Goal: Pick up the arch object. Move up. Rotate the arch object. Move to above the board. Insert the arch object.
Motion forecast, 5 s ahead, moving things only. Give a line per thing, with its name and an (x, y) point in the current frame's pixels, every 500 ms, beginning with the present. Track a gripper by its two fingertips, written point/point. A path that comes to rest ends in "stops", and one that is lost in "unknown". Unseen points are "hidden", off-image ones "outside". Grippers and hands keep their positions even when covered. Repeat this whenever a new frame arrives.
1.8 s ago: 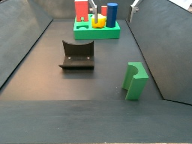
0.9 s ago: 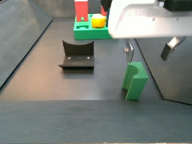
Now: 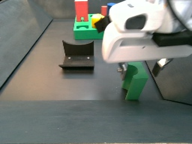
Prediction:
green arch block: (135, 81) (134, 81) (133, 79) (135, 75) (134, 61) (131, 40) (126, 11) (123, 2) (122, 15) (121, 27) (119, 41)
gripper: (124, 79)/(152, 76) (130, 80)/(142, 78) (128, 78)/(141, 77) (129, 75)/(142, 74) (133, 64)/(147, 64) (125, 37)/(138, 37) (121, 8)/(134, 9) outside (119, 7)/(131, 7) (117, 26)/(128, 26) (115, 40)/(125, 40)

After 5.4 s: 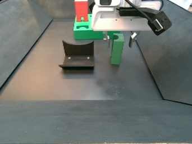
green arch block: (118, 49) (118, 49) (118, 49) (118, 49) (118, 49) (118, 49) (118, 49) (118, 49) (118, 49) (122, 40) (129, 25)
gripper: (110, 47)/(127, 47) (108, 37)/(130, 38) (110, 28)/(134, 30) (110, 28)/(133, 33) (113, 27)/(131, 35) (116, 26)/(128, 36) (119, 26)/(125, 36) (119, 31)/(123, 42) (118, 45)/(120, 52) (123, 37)/(125, 42) (129, 23)/(132, 28)

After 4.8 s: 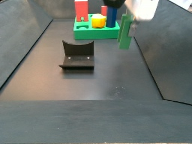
green arch block: (126, 31) (132, 17) hidden hidden hidden hidden hidden hidden hidden hidden (93, 0)
gripper: (127, 29)/(129, 34) (133, 14)/(136, 18) outside outside outside outside outside outside outside outside outside

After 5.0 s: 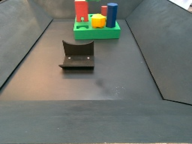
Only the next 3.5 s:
green arch block: (93, 0) (88, 4) (82, 9) (78, 13) (78, 15) (81, 16) (82, 18) (82, 24)
gripper: outside outside (77, 4)/(85, 4) (73, 12)/(81, 11) (74, 13)/(82, 12) (77, 14)/(85, 13) (78, 16)/(85, 16) (78, 23)/(85, 22)

